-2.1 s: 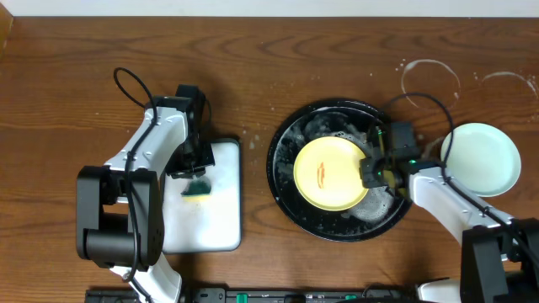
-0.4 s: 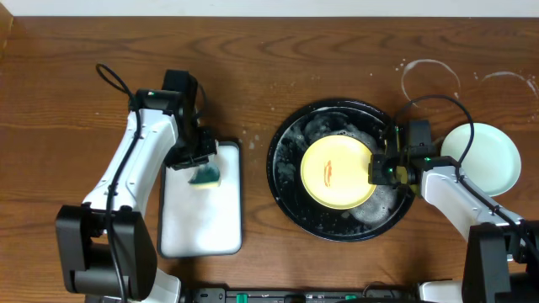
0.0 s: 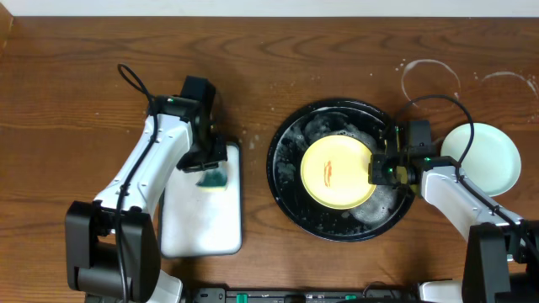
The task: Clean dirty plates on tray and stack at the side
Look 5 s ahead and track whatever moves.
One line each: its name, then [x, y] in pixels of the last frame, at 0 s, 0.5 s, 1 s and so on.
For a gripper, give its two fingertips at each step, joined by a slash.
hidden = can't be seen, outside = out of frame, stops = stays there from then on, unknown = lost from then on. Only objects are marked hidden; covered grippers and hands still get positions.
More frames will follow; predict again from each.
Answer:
yellow plate: [339, 172] [339, 172] [339, 172] [338, 173] [333, 170] [332, 170] [335, 168] [341, 168] [345, 171] [347, 173] [350, 163]
green and yellow sponge: [212, 173] [300, 159] [343, 167] [331, 169] [315, 165] [295, 151] [248, 136] [203, 144] [191, 153] stops
robot's left gripper: [209, 164]/[211, 163] [301, 149]/[302, 149] [346, 161]/[348, 161] [328, 163]/[330, 163] [306, 156]/[308, 156] [289, 132]/[291, 133] [237, 112]/[239, 112] [195, 132]/[198, 131] [187, 146]/[190, 146] stops
robot's right gripper: [375, 169]/[375, 169] [375, 168]/[375, 168] [375, 169]/[375, 169] [374, 169]/[374, 169] [370, 169]/[370, 169] [370, 168]/[370, 168] [374, 164]/[374, 164] [384, 156]/[384, 156] [378, 142]/[387, 141] [380, 169]/[385, 169] [386, 161]/[386, 161]

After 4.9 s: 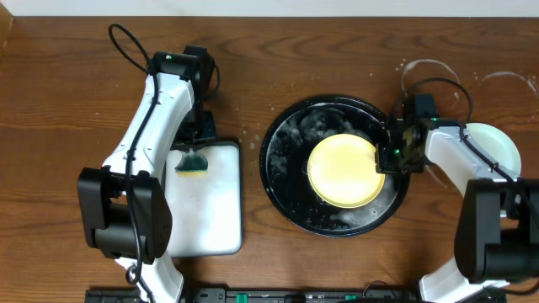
yellow plate: [346, 171] [361, 140] [366, 135] [364, 137] [365, 138] [359, 146] [348, 162] [344, 157] [327, 138] [323, 138] [324, 144]
green and yellow sponge: [192, 156] [192, 156] [192, 156] [192, 156] [192, 156] [242, 136] [305, 144] [328, 156] [317, 138] [313, 137] [312, 141]
robot's left gripper: [189, 148]/[191, 148] [189, 148]/[191, 148] [189, 148]/[191, 148] [189, 148]/[191, 148] [190, 148]/[192, 148] [238, 127]/[240, 127] [309, 138]/[311, 138] [324, 151]/[326, 151] [299, 126]/[301, 127] [301, 129]/[303, 129] [306, 133]/[308, 134]
robot's right gripper: [381, 167]/[381, 167] [400, 128]/[400, 128] [383, 116]/[383, 116] [374, 113]/[374, 113] [376, 117]/[376, 117] [398, 143]/[398, 143] [387, 158]/[387, 158] [387, 158]/[387, 158] [386, 159]/[386, 159] [368, 142]/[377, 143] [356, 150]/[359, 150]

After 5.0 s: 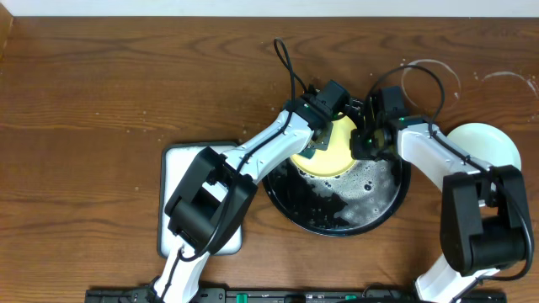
yellow plate: [324, 144] [328, 146] [329, 146] [329, 147] [329, 147] [332, 150] [339, 153] [346, 147] [349, 132] [356, 130] [356, 129]
green and yellow sponge: [312, 141] [312, 135] [312, 131] [323, 140] [289, 141] [232, 167] [207, 184] stops
robot's left gripper: [306, 133]/[308, 134] [303, 123]/[305, 123] [299, 108]/[300, 108] [325, 125]/[327, 125] [290, 133]/[292, 133] [211, 152]/[213, 152] [188, 174]/[209, 167] [184, 175]/[213, 166] stops
robot's right gripper: [356, 150]/[359, 150] [363, 153]/[363, 153] [366, 155]/[366, 155] [366, 155]/[366, 155] [366, 155]/[366, 155] [371, 155]/[371, 155] [374, 157]/[374, 157] [381, 131]/[381, 131] [377, 120]/[377, 120] [366, 116]/[366, 116] [369, 116]/[369, 116]

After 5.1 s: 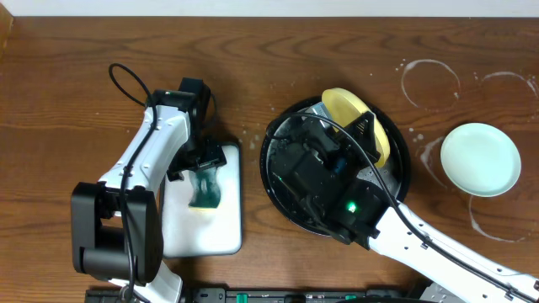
yellow plate: [356, 129] [361, 124] [363, 129] [370, 140] [436, 128] [481, 141] [481, 149] [481, 157] stops
robot's right gripper: [369, 116]/[369, 116] [371, 113]/[371, 113] [382, 110]/[382, 110] [396, 130]/[396, 130] [488, 145]/[488, 145] [522, 171]/[522, 171] [514, 163]/[527, 181] [434, 108]/[452, 114] [388, 147]/[435, 133] [389, 159]/[439, 138] [375, 189]/[421, 170]

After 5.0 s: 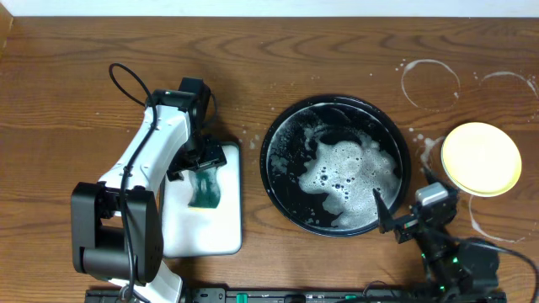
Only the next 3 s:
robot's left gripper: [183, 175]/[214, 166] [183, 175]/[214, 166] [183, 175]/[214, 166] [181, 160]/[213, 150] [146, 138]/[182, 129] [136, 171]/[170, 162] [143, 176]/[175, 167]

